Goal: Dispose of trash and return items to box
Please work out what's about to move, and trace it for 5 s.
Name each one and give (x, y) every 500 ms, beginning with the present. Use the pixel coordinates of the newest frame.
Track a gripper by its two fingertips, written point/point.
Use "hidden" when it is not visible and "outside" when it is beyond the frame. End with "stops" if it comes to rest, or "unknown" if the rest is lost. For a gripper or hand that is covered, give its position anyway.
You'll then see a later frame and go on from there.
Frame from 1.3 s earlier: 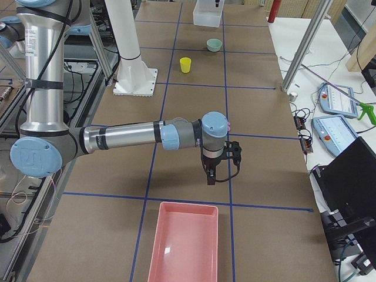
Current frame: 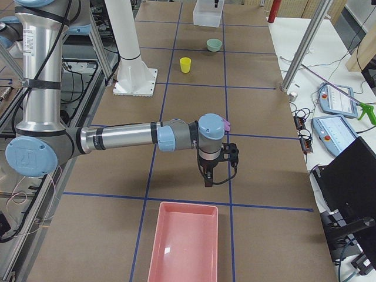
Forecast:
pale green bowl: (214, 45) (214, 45) (214, 45) (214, 45) (214, 45) (214, 45) (215, 39) (218, 25) (221, 10) (219, 8) (214, 9)
robot's left gripper: (218, 1)/(216, 7) outside/(218, 1) outside/(218, 3) (217, 17)/(216, 23) (213, 32)/(213, 37) (214, 37)/(213, 42) (214, 42)/(214, 43) (219, 30)/(219, 30) (223, 6)/(223, 6) (217, 3)/(217, 3) (213, 5)/(213, 5)

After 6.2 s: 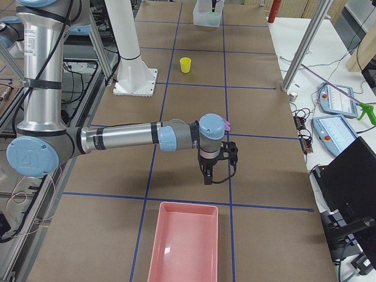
yellow cup: (185, 65) (185, 65) (185, 65) (185, 65) (185, 65) (185, 65) (185, 65) (187, 59) (191, 49) (194, 39) (204, 22)
robot's left gripper: (214, 11)/(214, 11) (218, 5)/(218, 8) (216, 0)/(216, 4) (204, 19)/(205, 24) (194, 39)/(195, 45) (191, 50)/(191, 57) (187, 54)/(188, 61) (185, 58)/(185, 62) (185, 57)/(185, 57) (195, 33)/(195, 33) (206, 12)/(206, 12)
robot's right gripper: (206, 163)/(207, 182) (206, 164)/(207, 183) (205, 164)/(207, 183) (206, 161)/(207, 179) (210, 151)/(211, 168) (212, 144)/(213, 160) (212, 142)/(213, 159) (212, 142)/(212, 158) (213, 138)/(214, 154) (216, 125)/(216, 139) (213, 114)/(212, 127)

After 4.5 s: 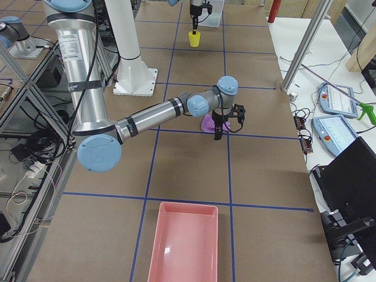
yellow cup: (194, 39) (204, 22) (213, 6) (212, 5) (212, 5) (211, 5) (210, 7) stops
purple cloth: (215, 124) (215, 124) (215, 124) (215, 123) (215, 122) (214, 121) (213, 129) (203, 148) (192, 172) (181, 214) (174, 242)
robot's left gripper: (195, 33)/(195, 33) (206, 11)/(206, 12) (214, 0)/(214, 1) outside outside outside (212, 2)/(211, 3) (213, 2)/(212, 3) outside outside outside/(216, 0)
robot's right gripper: (216, 125)/(216, 139) (213, 114)/(212, 127) (215, 114)/(214, 125) (217, 118)/(217, 118) (221, 106)/(220, 107) (215, 108)/(215, 108) (212, 116)/(212, 117) (205, 132)/(205, 133) (190, 160)/(190, 161) (178, 202)/(178, 203) (171, 245)/(171, 246)

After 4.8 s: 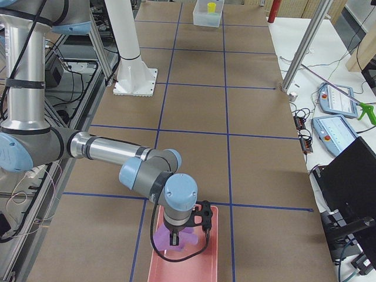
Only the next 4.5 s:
purple cloth: (175, 239) (173, 246) (171, 254) stops
robot's left gripper: outside/(218, 0) outside/(216, 0) outside/(215, 0) outside outside outside/(209, 1) outside outside stops
robot's right gripper: (174, 231)/(174, 232) (168, 252)/(168, 253) (174, 251)/(173, 256) (192, 232)/(192, 243) (211, 174)/(211, 197) (211, 161)/(212, 182) (210, 161)/(211, 182) (207, 163)/(209, 183) (204, 165)/(206, 185) (203, 167)/(204, 187)

